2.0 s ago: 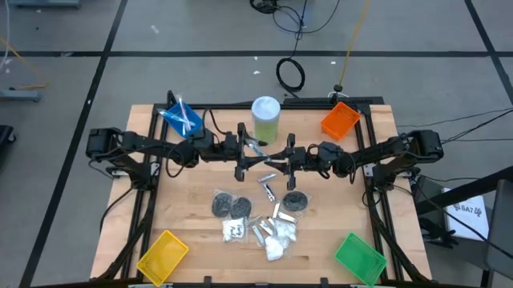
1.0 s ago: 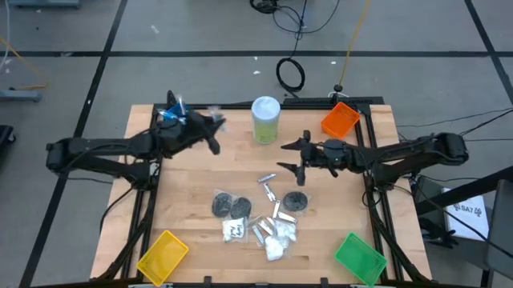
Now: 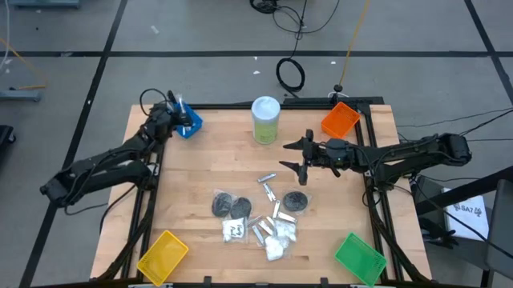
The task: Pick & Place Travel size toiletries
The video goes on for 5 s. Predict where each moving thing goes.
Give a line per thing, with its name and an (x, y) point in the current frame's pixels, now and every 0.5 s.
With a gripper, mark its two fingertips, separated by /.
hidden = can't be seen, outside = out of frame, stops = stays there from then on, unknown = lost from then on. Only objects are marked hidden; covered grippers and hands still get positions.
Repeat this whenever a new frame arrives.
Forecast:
small silver tube: (267, 178) (267, 178) (267, 178) (267, 178) (267, 178) (266, 179) (267, 176) (282, 162) (306, 145) (330, 128) (331, 129)
robot's left gripper: (178, 110)/(179, 109) (173, 111)/(180, 110) (172, 110)/(185, 109) (207, 116)/(210, 127) (217, 130)/(221, 146) (220, 132)/(225, 147) stops
robot's right gripper: (279, 160)/(282, 146) (279, 160)/(282, 146) (280, 160)/(282, 146) (274, 173)/(276, 160) (269, 180)/(269, 168) (269, 181)/(269, 174) (269, 178)/(269, 176) (276, 160)/(276, 159) (318, 132)/(319, 131) (343, 129)/(345, 128) (337, 126)/(344, 124)

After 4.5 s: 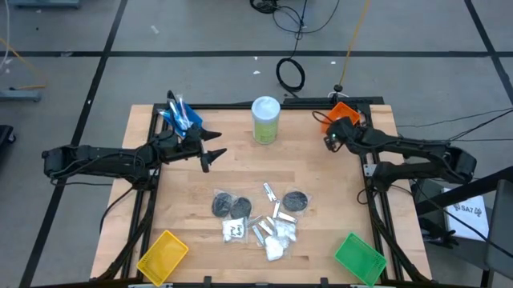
robot's right gripper: (343, 129)/(345, 128) (337, 126)/(344, 124) (304, 142)/(309, 136) (284, 185)/(286, 175) (267, 197)/(271, 183) (270, 196)/(274, 185) (274, 191)/(275, 188) (271, 193)/(272, 191) (269, 189)/(269, 186) (265, 191)/(265, 188) (280, 207)/(279, 205)

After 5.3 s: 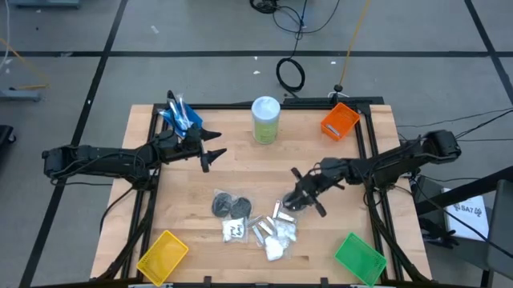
small silver tube: (285, 203) (283, 176) (297, 150) (322, 128) (335, 118) hidden hidden hidden hidden hidden (338, 126)
robot's right gripper: (286, 206)/(285, 204) (282, 178)/(282, 176) (292, 151)/(293, 149) (321, 128)/(322, 127) (339, 120)/(341, 120) (339, 122)/(341, 122) (337, 122)/(341, 121) (328, 121)/(334, 119) (291, 155)/(291, 149) (282, 206)/(279, 193) (279, 212)/(275, 201)

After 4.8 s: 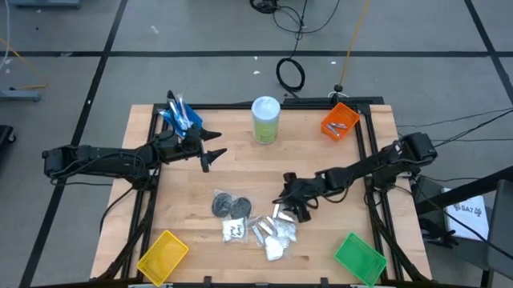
small silver tube: (277, 209) (272, 205) (267, 202) stops
small silver tube: (287, 217) (283, 208) (280, 200) (278, 197) stops
robot's right gripper: (282, 210)/(278, 198) (277, 212)/(272, 201) (272, 195)/(271, 185) (270, 191)/(270, 182) (277, 205)/(278, 194) (279, 206)/(281, 196) (279, 199)/(280, 194) (279, 199)/(280, 196) (279, 199)/(279, 196) (277, 201)/(277, 199) (277, 197)/(277, 194)

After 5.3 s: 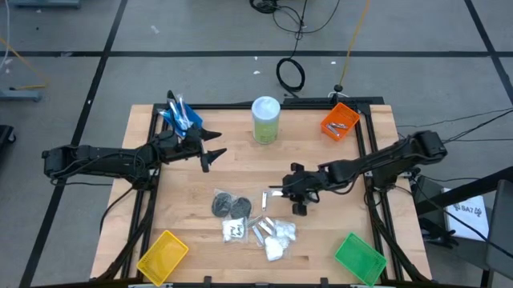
small silver tube: (280, 194) (289, 191) (292, 181) (292, 170) (294, 157) (303, 143) (312, 129) (336, 115) (342, 114) (344, 116) (345, 122)
robot's right gripper: (282, 195)/(282, 192) (288, 193)/(288, 191) (292, 182)/(292, 180) (291, 170)/(292, 168) (292, 157)/(293, 155) (296, 144)/(298, 142) (307, 128)/(309, 126) (334, 116)/(336, 116) (343, 117)/(345, 116) stops

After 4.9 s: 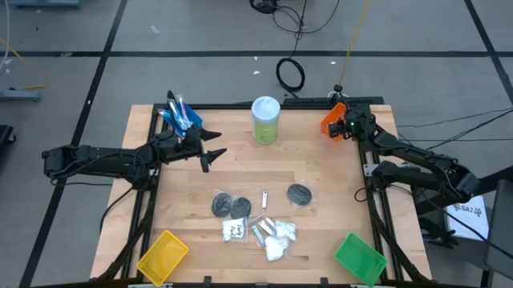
white plastic packet: (285, 230) (285, 230) (285, 230) (285, 230) (289, 230) (297, 226) (298, 226) (299, 225) (301, 223) stops
robot's right gripper: (339, 117)/(347, 116) (312, 124)/(317, 119) (295, 177)/(293, 166) (274, 213)/(273, 200) (271, 228)/(270, 215) (280, 211)/(281, 198) (276, 229)/(278, 216) (277, 228)/(279, 215) (281, 221)/(282, 211) (280, 212)/(280, 205) (280, 212)/(279, 209)

